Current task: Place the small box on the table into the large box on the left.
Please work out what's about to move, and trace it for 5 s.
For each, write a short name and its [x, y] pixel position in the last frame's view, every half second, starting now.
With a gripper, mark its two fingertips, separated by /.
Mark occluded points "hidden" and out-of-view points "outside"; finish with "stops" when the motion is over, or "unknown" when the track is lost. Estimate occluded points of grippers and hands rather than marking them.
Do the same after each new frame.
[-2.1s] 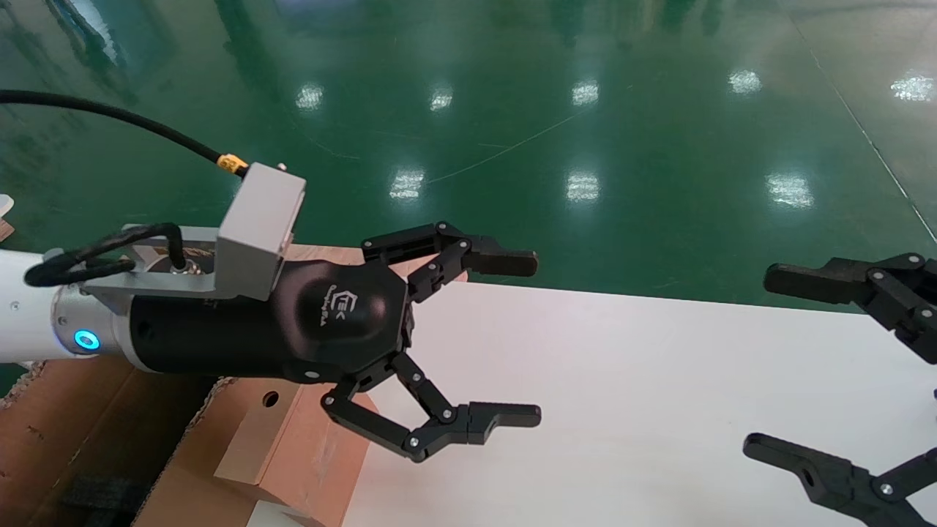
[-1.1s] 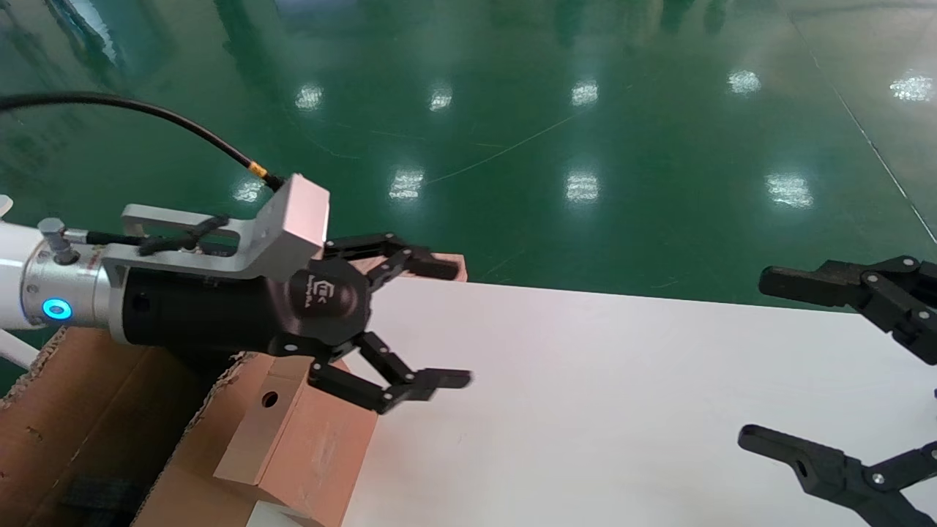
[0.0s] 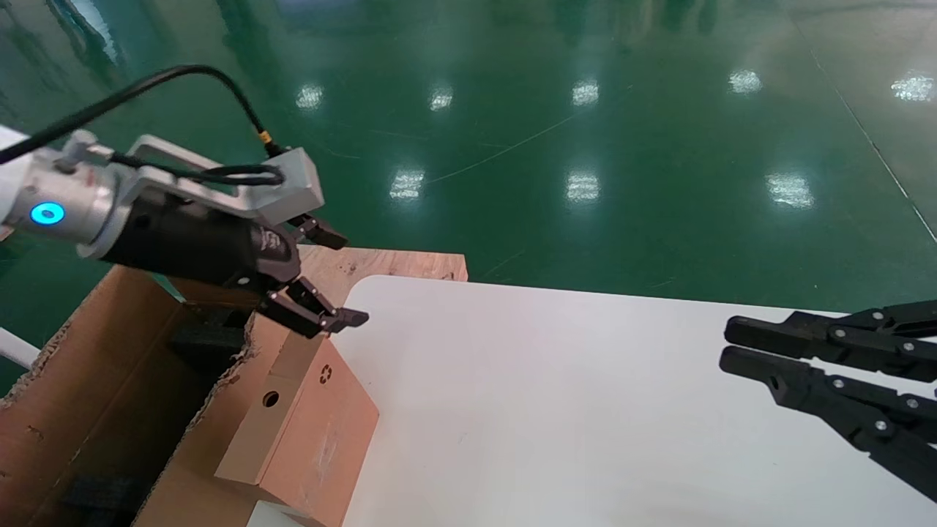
small cardboard box: [300, 433] [300, 433] [300, 433] [300, 433] [300, 433] [300, 433] [299, 434] [293, 435] [331, 362] [231, 166] [145, 150]
robot's left gripper: [374, 324]/[365, 260] [356, 341]/[337, 289] [330, 389]/[309, 339] [328, 416]/[306, 367] [332, 410]/[309, 363] [334, 412]/[313, 364] [334, 411]/[314, 366] [334, 405]/[320, 374] [363, 314]/[357, 301] [289, 129]/[282, 118] [66, 95]/[55, 86]
robot's right gripper: [912, 418]/[919, 372] [912, 399]/[913, 389] [912, 398]/[913, 389] [912, 398]/[913, 389] [912, 398]/[913, 389] [912, 398]/[913, 389] [912, 414]/[918, 375] [926, 460]/outside outside outside outside

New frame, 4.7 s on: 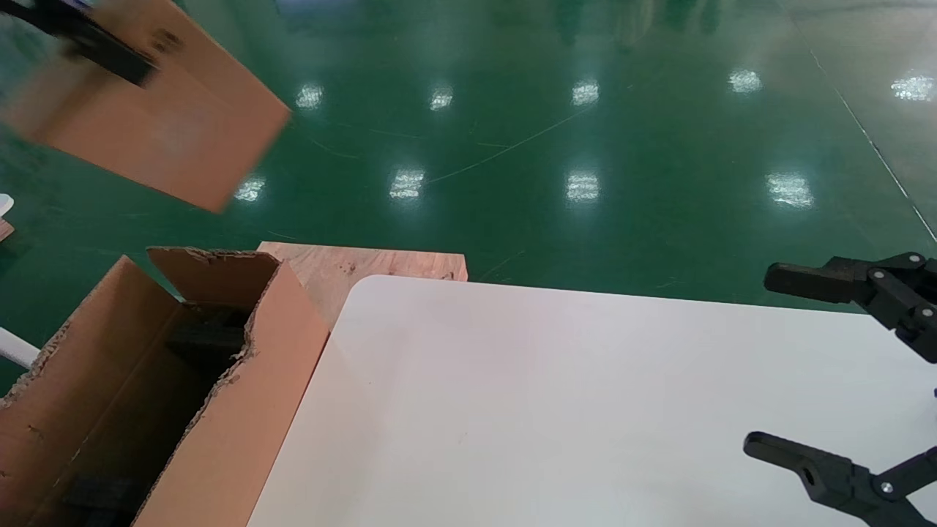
small cardboard box: [151, 100] [142, 184] [133, 269] [124, 354] [110, 367] [96, 381] [75, 393] [61, 406] [61, 415] [88, 423] [156, 439]
robot's left gripper: [185, 75]/[175, 63] [62, 157]/[52, 150] [113, 263]/[105, 259] [151, 298]/[144, 295] [147, 315]/[140, 312] [127, 329]/[120, 326] [99, 345]/[92, 342] [71, 361]/[64, 357] [78, 372]/[70, 369] [81, 374]/[65, 367] [97, 370]/[63, 354]

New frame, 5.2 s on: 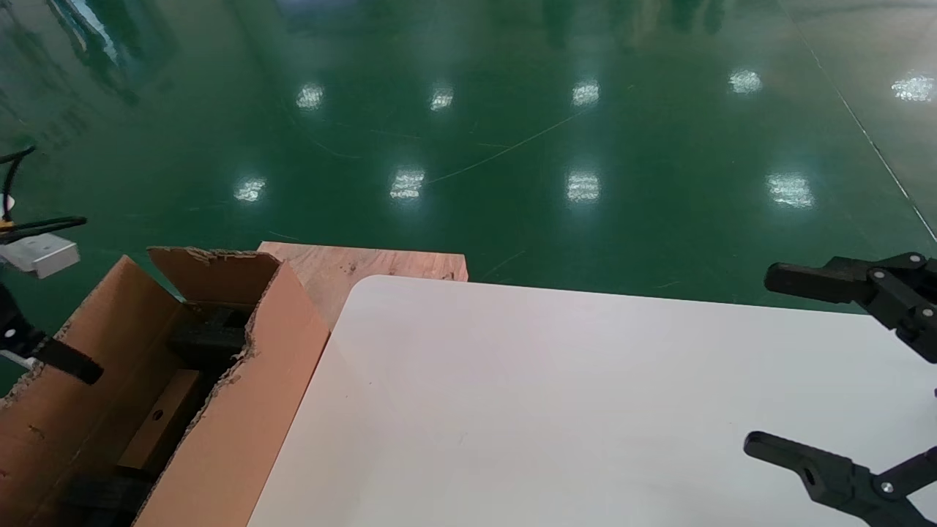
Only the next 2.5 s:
robot's left gripper: [126, 355]/[90, 333] [234, 304]/[206, 267] [307, 316]/[286, 275] [428, 358]/[416, 307] [516, 387]/[510, 316] [558, 400]/[558, 296]

